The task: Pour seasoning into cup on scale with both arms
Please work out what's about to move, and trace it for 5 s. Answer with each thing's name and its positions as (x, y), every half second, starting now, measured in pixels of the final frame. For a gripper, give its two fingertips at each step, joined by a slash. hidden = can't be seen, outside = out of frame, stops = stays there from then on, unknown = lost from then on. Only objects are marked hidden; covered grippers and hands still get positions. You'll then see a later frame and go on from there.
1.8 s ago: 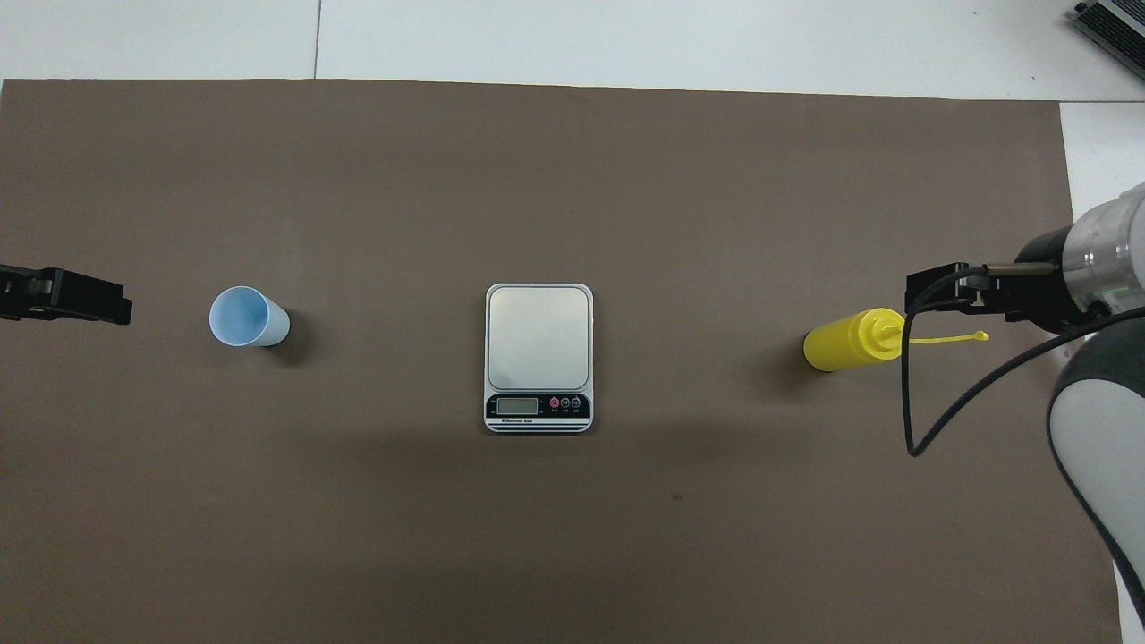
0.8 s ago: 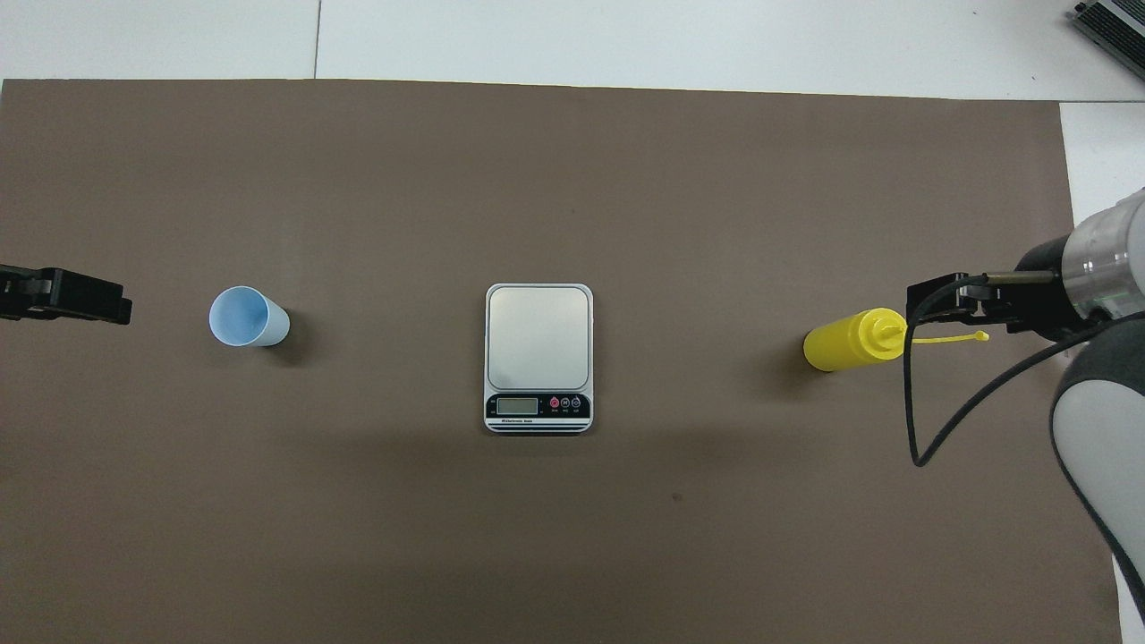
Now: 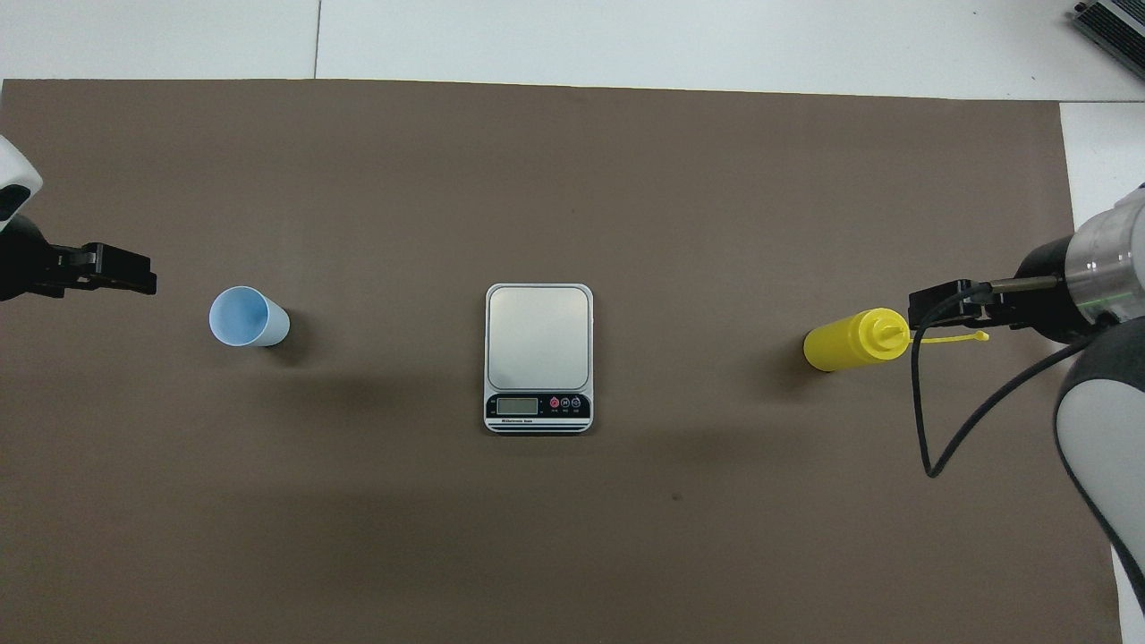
light blue cup: (249, 317) (249, 317) (249, 317) (250, 318) (250, 323) (247, 321) (248, 287) (302, 269) (390, 267) (472, 286) (540, 317)
robot's left gripper: (186, 281)/(110, 288) (228, 305)/(161, 317) (250, 315)/(186, 329) (248, 318)/(195, 329) (225, 324)/(222, 325) (190, 295)/(187, 296) (235, 272)/(232, 272) (356, 270)/(353, 271) (478, 282)/(475, 282) (505, 303)/(503, 304) (510, 320)/(508, 321)

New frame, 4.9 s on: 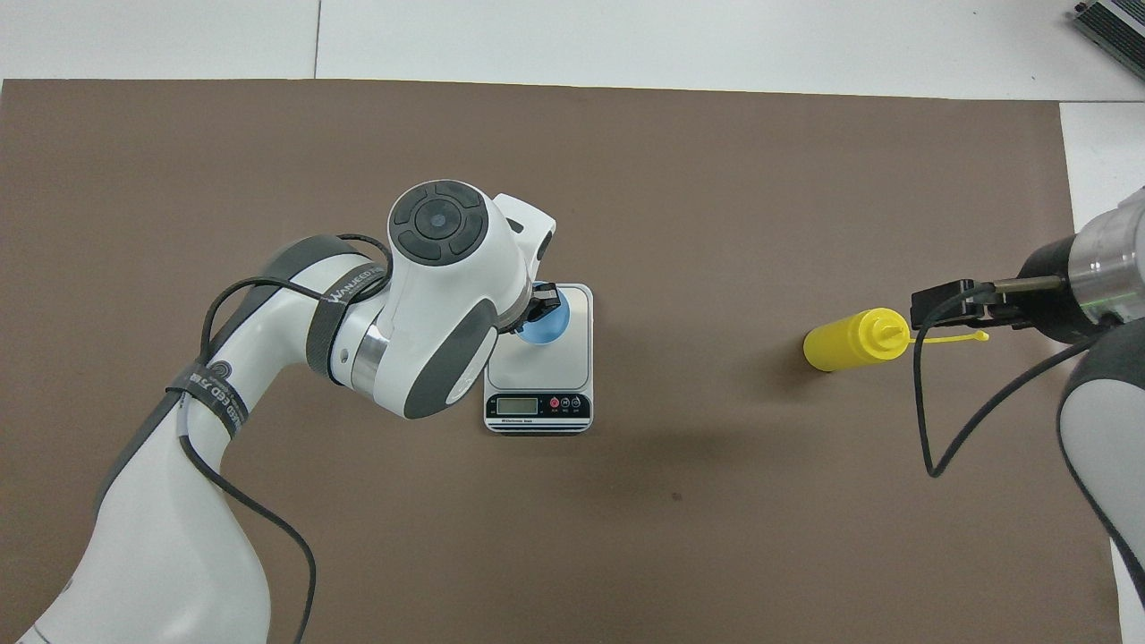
robot's left gripper: (510, 320)/(508, 320) (508, 324)/(506, 325) (515, 321)/(497, 326) (505, 282)/(438, 306) (414, 258)/(339, 277) (294, 270)/(209, 274) (201, 282)/(111, 282) (151, 290)/(58, 288) (132, 289)/(34, 287) (127, 296)/(26, 297) (125, 295)/(24, 294)
robot's right gripper: (1013, 316)/(919, 317) (1014, 317)/(920, 318) (1016, 318)/(922, 318) (1016, 318)/(922, 318) (1034, 319)/(945, 328) (1034, 340)/(968, 365) (1008, 357)/(966, 393) (959, 350)/(927, 395) (931, 343)/(901, 390) (892, 338)/(864, 388) (869, 335)/(842, 384)

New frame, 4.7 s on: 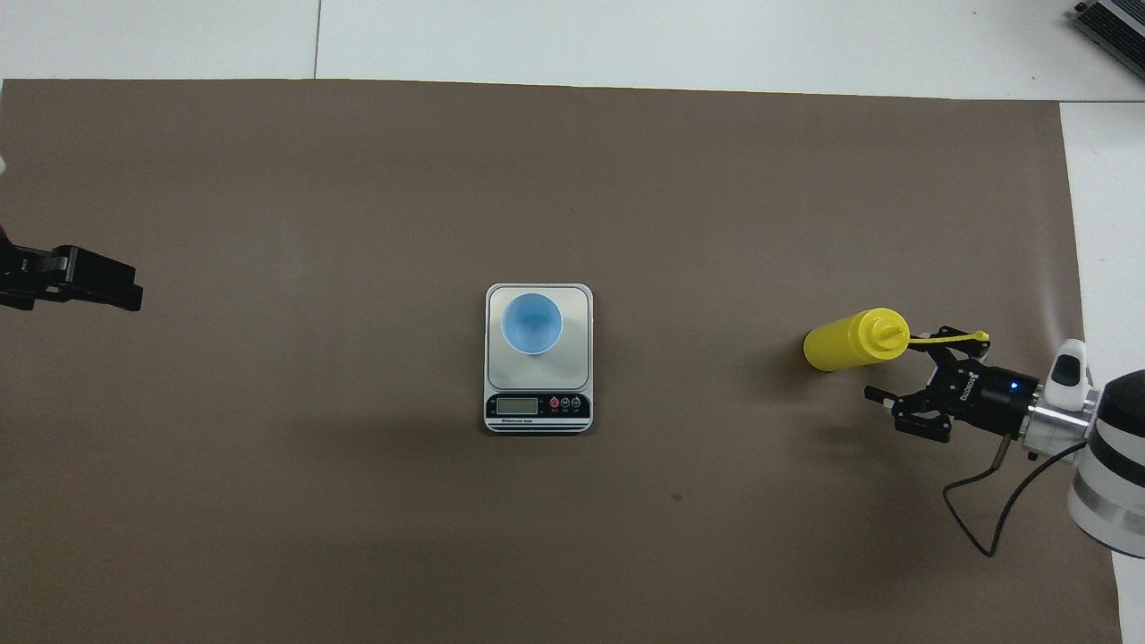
yellow squeeze bottle: (857, 340) (855, 340) (854, 340) (853, 340) (853, 340) (852, 339) (850, 337) (848, 319) (830, 259) (814, 229) (783, 212)
robot's right gripper: (887, 334)/(859, 384) (860, 334)/(833, 383) (851, 323)/(824, 372) (840, 318)/(814, 368) (838, 315)/(812, 365) (834, 315)/(811, 361) (826, 314)/(810, 345) (809, 283)/(792, 315) (805, 249)/(789, 284) (789, 220)/(774, 257) (776, 209)/(760, 248)

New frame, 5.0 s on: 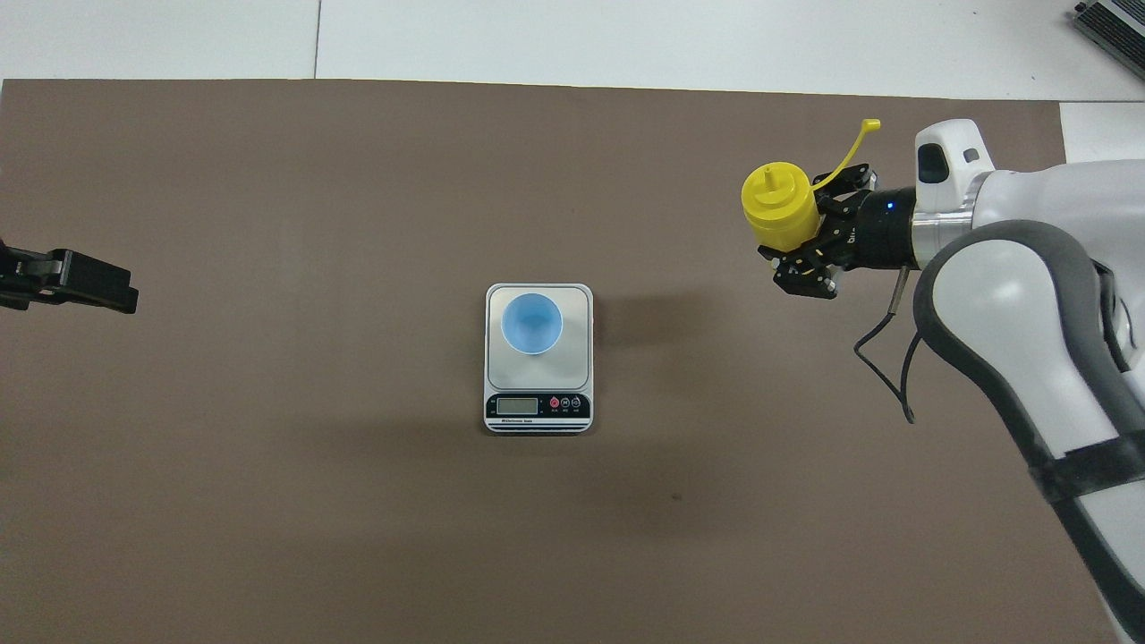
yellow squeeze bottle: (782, 211) (736, 228) (694, 242) (668, 251) (656, 250) (656, 243) (647, 252) (637, 261) (631, 266) (626, 264) (621, 262)
robot's right gripper: (776, 208)/(760, 248) (742, 223)/(727, 264) (704, 218)/(698, 262) (676, 217)/(682, 259) (662, 219)/(673, 259) (671, 207)/(685, 245) (659, 214)/(674, 251) (643, 231)/(656, 266) (645, 226)/(659, 261) (632, 228)/(647, 262) (631, 225)/(646, 259)

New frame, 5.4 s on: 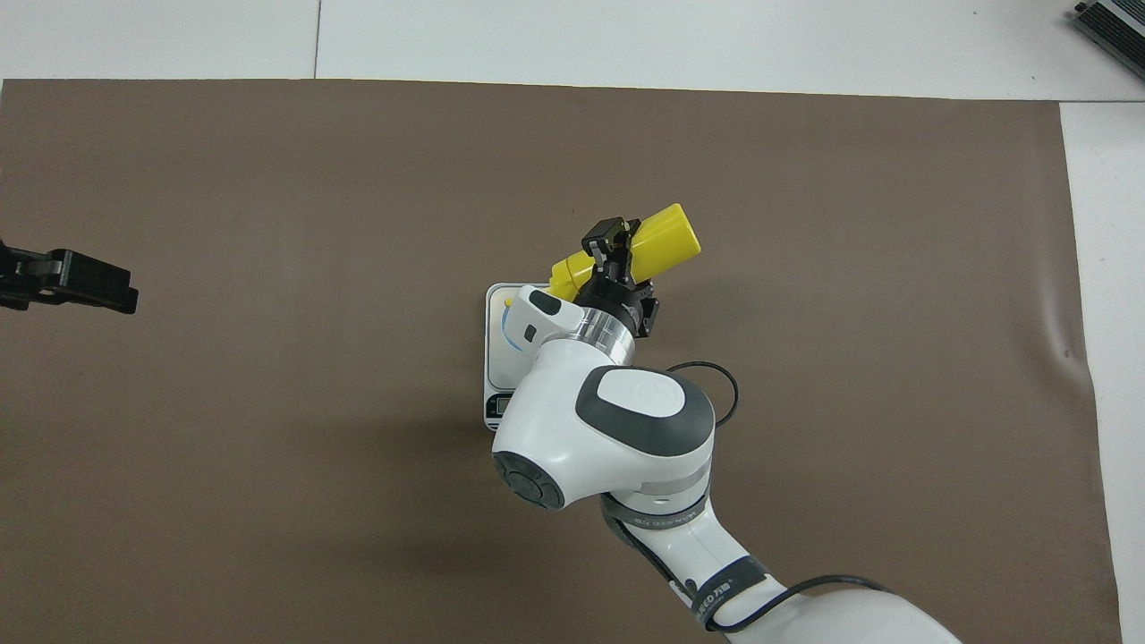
yellow squeeze bottle: (623, 258) (640, 242) (644, 243) (692, 219) (724, 211) (755, 210) (825, 239) (891, 271) (891, 295) (891, 313) (886, 320)
robot's right gripper: (642, 211)/(655, 246) (654, 208)/(660, 245) (687, 204)/(681, 245) (725, 202)/(709, 243) (758, 198)/(738, 237) (772, 209)/(755, 245) (820, 233)/(805, 268) (860, 258)/(848, 293) (863, 284)/(852, 319) (857, 302)/(846, 334) (853, 309)/(842, 342)

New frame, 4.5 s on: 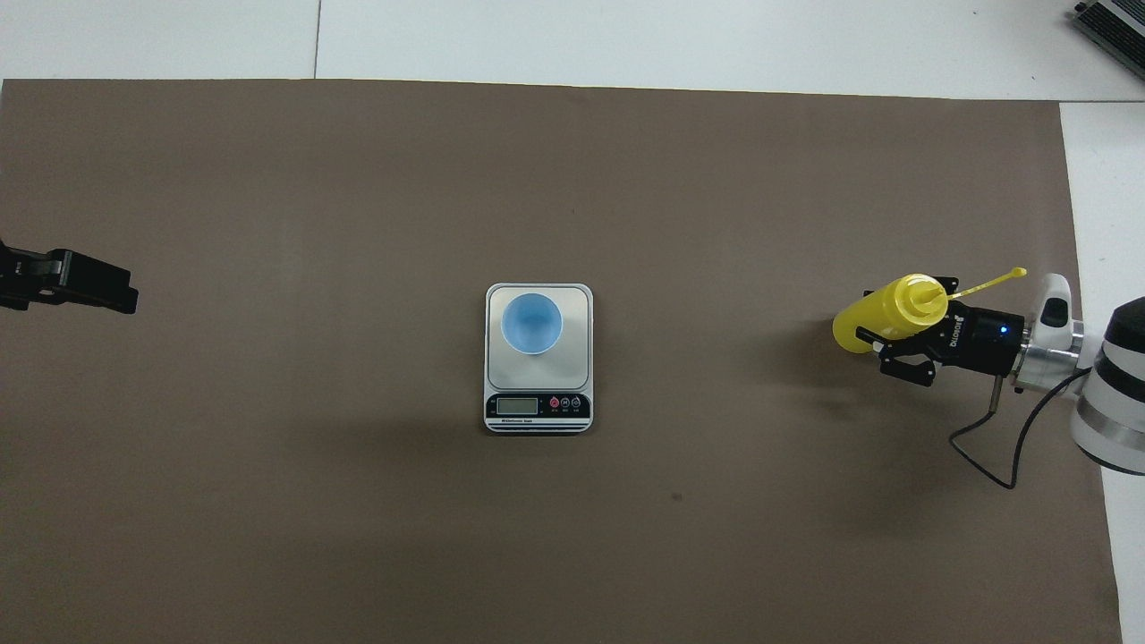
yellow squeeze bottle: (891, 313) (886, 320) (879, 331) stops
robot's right gripper: (857, 303)/(846, 335) (853, 309)/(842, 342) (869, 297)/(850, 355) (874, 312)/(858, 371) (919, 320)/(915, 384) (974, 294)/(966, 361) (998, 276)/(975, 341) (1014, 263)/(966, 319) (1017, 248)/(940, 282) (1016, 229)/(923, 263) (1014, 269)/(916, 277)

